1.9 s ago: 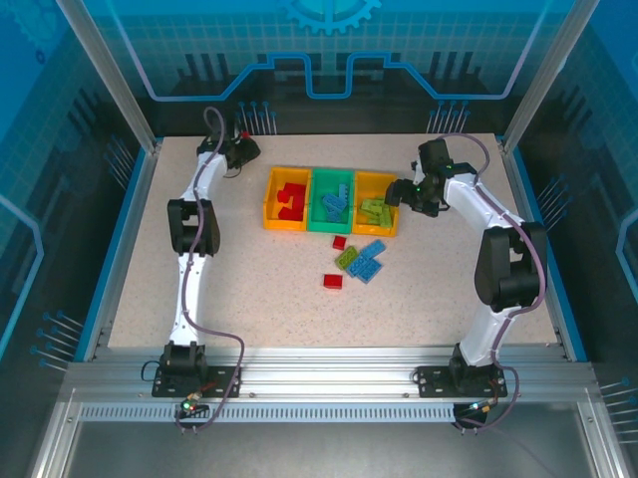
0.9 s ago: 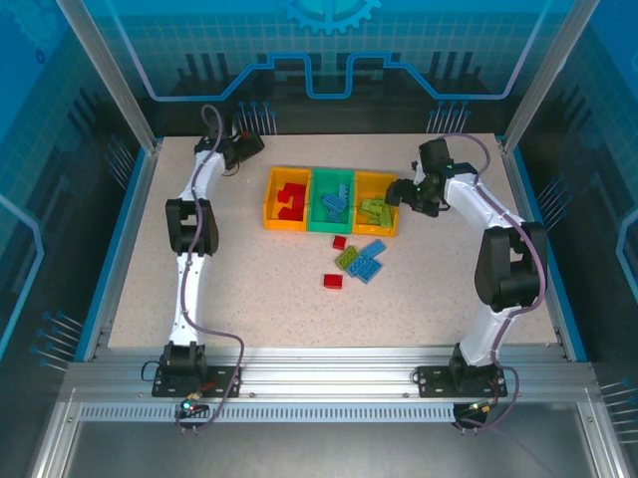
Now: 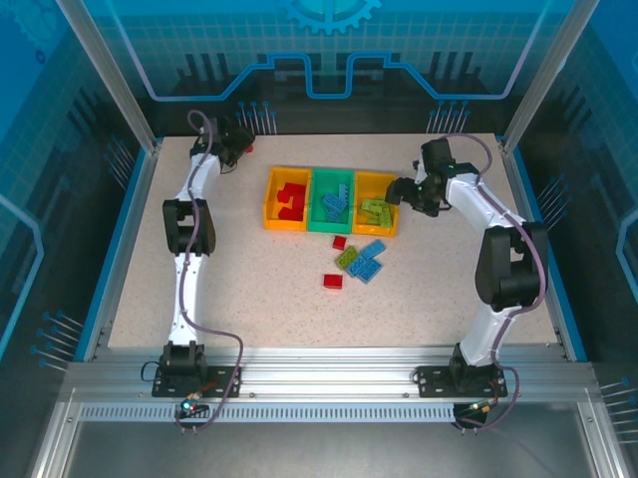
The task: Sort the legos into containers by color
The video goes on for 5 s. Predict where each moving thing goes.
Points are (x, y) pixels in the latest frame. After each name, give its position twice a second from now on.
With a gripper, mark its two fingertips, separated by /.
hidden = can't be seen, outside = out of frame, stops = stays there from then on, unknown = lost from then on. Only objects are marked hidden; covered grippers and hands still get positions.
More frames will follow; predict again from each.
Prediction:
red lego brick: (244, 148) (244, 149) (244, 150) (238, 156) (234, 160) (234, 160) (233, 160) (235, 160) (237, 159) (238, 158) (257, 164)
robot's left gripper: (238, 154)/(249, 140) (244, 148)/(247, 144) (246, 147)/(247, 145) (247, 164)/(248, 163) (242, 176)/(244, 173) (224, 150)/(240, 132) (211, 158)/(236, 148) (215, 153)/(243, 154) (225, 158)/(244, 163) (228, 169)/(243, 173) (233, 174)/(237, 175)

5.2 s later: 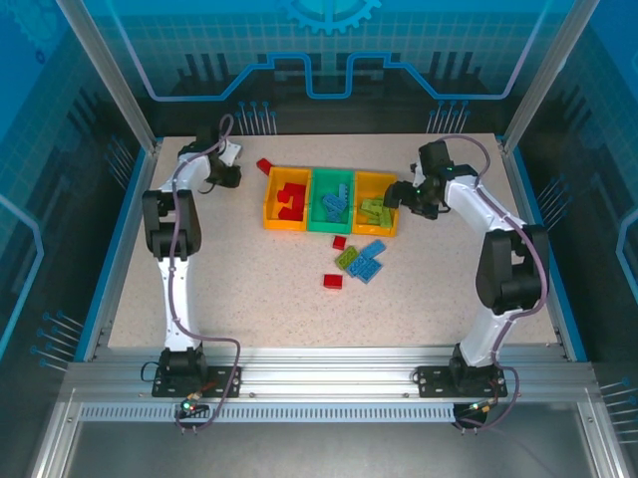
red lego brick: (265, 166) (265, 166) hidden hidden (253, 176) (247, 187) (243, 192) (242, 193) (239, 196) (253, 181) (280, 179)
robot's left gripper: (232, 181)/(236, 182) (232, 164)/(257, 165) (254, 174)/(280, 165) (254, 179)/(271, 171) (253, 180)/(259, 177) (239, 197)/(246, 192) (229, 198)/(246, 188) (234, 198)/(250, 190) (237, 197)/(245, 194) (243, 182)/(252, 179) (284, 174)/(292, 172)
robot's right gripper: (389, 204)/(414, 211) (389, 203)/(414, 210) (387, 203)/(412, 211) (388, 203)/(413, 210) (388, 204)/(413, 211) (388, 204)/(412, 211) (386, 203)/(411, 210) (389, 201)/(413, 209) (376, 216)/(402, 219) (329, 276)/(348, 254) (324, 291)/(336, 267)

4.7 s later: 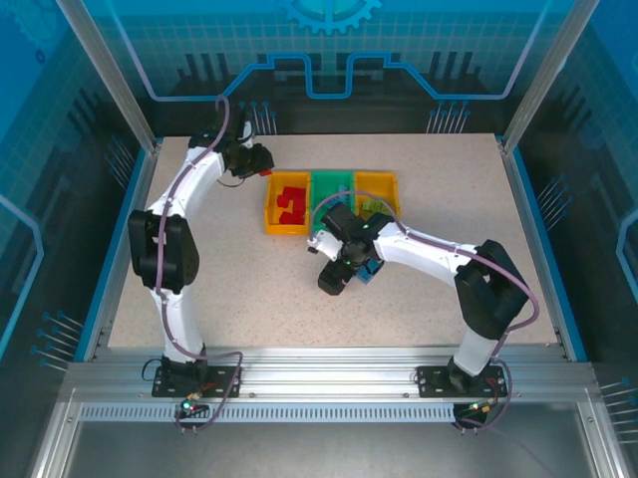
red lego brick: (263, 167) (288, 185) (292, 188) (292, 187) (292, 187) hidden hidden (293, 187) stops
robot's left gripper: (260, 169)/(268, 166) (287, 184)/(294, 182) (282, 186)/(302, 179) (273, 180)/(301, 169) (246, 203)/(273, 188) (238, 223)/(266, 208) (250, 249)/(279, 235) (311, 250)/(339, 253) (336, 252)/(353, 258) (339, 260)/(352, 266) (343, 260)/(350, 263)
robot's right gripper: (327, 285)/(343, 262) (324, 291)/(335, 268) (329, 293)/(336, 273) (331, 289)/(335, 281) (298, 231)/(304, 225) (287, 209)/(294, 207) (279, 198)/(302, 197) (341, 201)/(368, 202) (401, 214)/(430, 219) (408, 213)/(436, 219) (408, 216)/(437, 222)

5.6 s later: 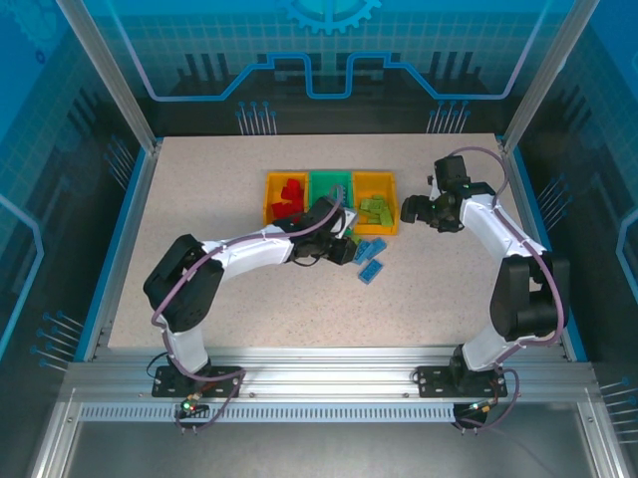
lime green lego brick: (352, 246) (369, 208) (369, 203) (369, 205) (371, 207) hidden hidden hidden (367, 207) stops
blue lego brick: (361, 252) (380, 213) (380, 207) (381, 211) (383, 215) (384, 223) (386, 232) (373, 229) (336, 198) (322, 194) (321, 194)
robot's left gripper: (346, 250)/(352, 252) (367, 210)/(373, 212) (363, 205)/(369, 207) (365, 214)/(371, 215) (368, 212)/(374, 214) (368, 214)/(374, 215) (367, 197)/(381, 198) (335, 196)/(366, 196) (290, 231)/(321, 229) (327, 240)/(352, 246) (335, 243)/(342, 245)
robot's right gripper: (408, 216)/(436, 222) (403, 227)/(430, 233) (396, 223)/(423, 230) (384, 205)/(404, 215) (380, 206)/(391, 213) (386, 210)/(391, 214) (390, 223)/(396, 226) (368, 219)/(374, 221) (334, 191)/(340, 193) (319, 179)/(339, 183) (358, 185)/(381, 189)

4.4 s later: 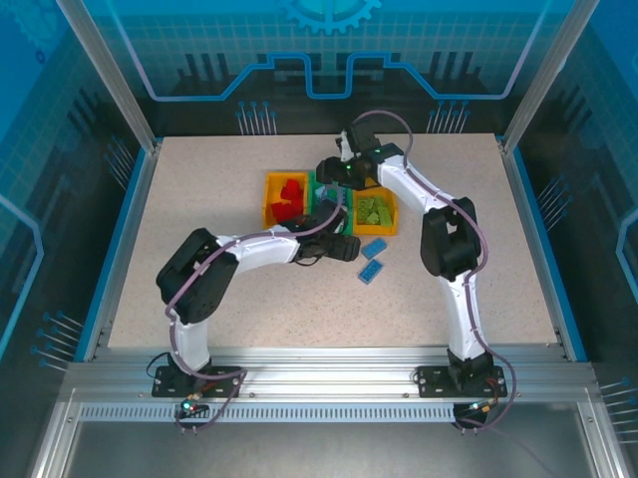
blue lego brick: (370, 271) (370, 271) (370, 271) (370, 271) (368, 269) (345, 227) (328, 203) stops
robot's left gripper: (325, 241)/(352, 247) (332, 243)/(344, 246) (328, 234)/(336, 236) (278, 191)/(286, 191) (275, 198)/(291, 197) (262, 203)/(295, 197) (270, 231)/(301, 224) (272, 236)/(303, 230) stops
robot's right gripper: (319, 179)/(337, 182) (349, 180)/(372, 185) (368, 242)/(395, 248) (353, 266)/(379, 274) (363, 270)/(373, 272) (341, 225)/(350, 226) (323, 197)/(333, 198) (336, 216)/(366, 219) (348, 253)/(377, 260) (359, 250)/(384, 257) (376, 253)/(384, 256)

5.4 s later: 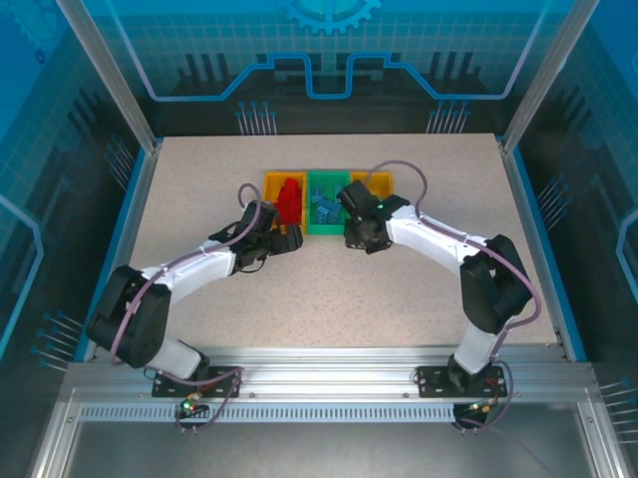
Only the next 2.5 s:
robot's left gripper: (263, 243)/(294, 236) (244, 248)/(276, 239) (207, 239)/(242, 232) (203, 236)/(237, 235) stops
robot's right gripper: (356, 240)/(364, 241) (324, 193)/(338, 193) (370, 214)/(406, 205) (411, 234)/(445, 229) (410, 226)/(443, 221) (410, 226)/(444, 221)

